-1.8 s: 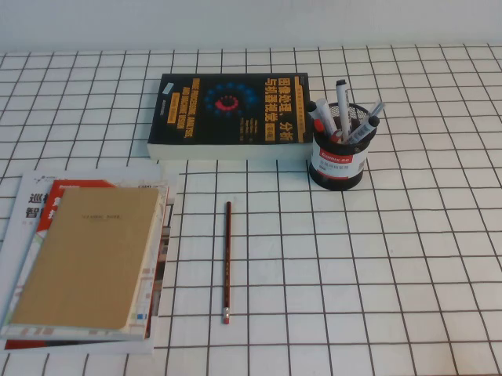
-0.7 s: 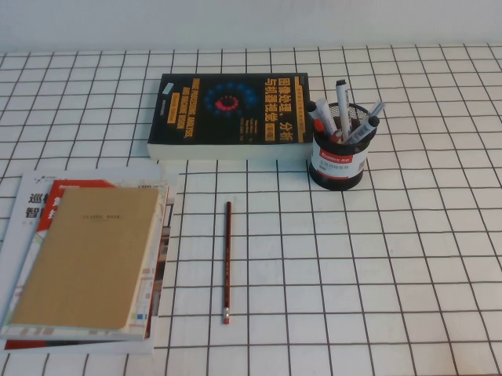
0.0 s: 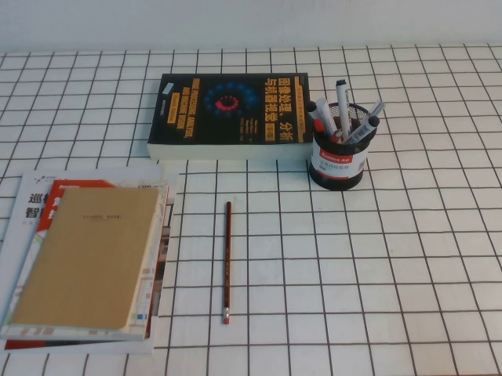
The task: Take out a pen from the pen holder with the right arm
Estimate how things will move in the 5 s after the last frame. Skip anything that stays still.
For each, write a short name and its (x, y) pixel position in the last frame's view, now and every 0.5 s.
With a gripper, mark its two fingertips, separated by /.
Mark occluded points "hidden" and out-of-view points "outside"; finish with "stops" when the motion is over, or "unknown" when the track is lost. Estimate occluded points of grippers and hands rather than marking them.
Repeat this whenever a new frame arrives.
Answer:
black robot gripper: outside outside outside (451, 211)/(482, 188) (411, 171)/(437, 158) (389, 146)/(422, 138) (370, 153)/(405, 145) (354, 143)/(387, 139) (353, 119)/(387, 119) (349, 108)/(381, 110) (350, 108)/(373, 110)

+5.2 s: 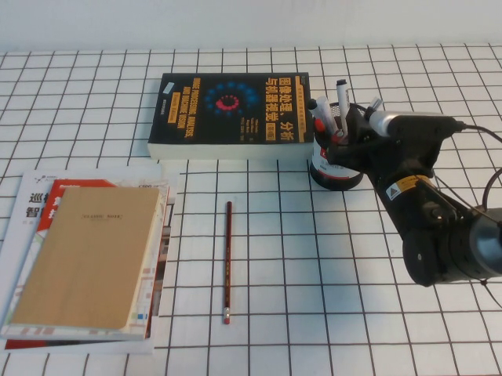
white marker with black cap: (349, 143) (353, 128) (365, 110) (351, 218) (280, 259) (248, 259) (241, 263) (232, 265) stops
black robot gripper: (353, 108)/(370, 110) (359, 89)/(377, 90) (379, 50)/(399, 49) (344, 158)/(362, 154) (261, 212)/(281, 206) (232, 220)/(253, 215) (227, 221)/(249, 217) (235, 195)/(256, 191) (330, 202)/(352, 190) (436, 276)/(452, 246) (478, 307)/(481, 262)

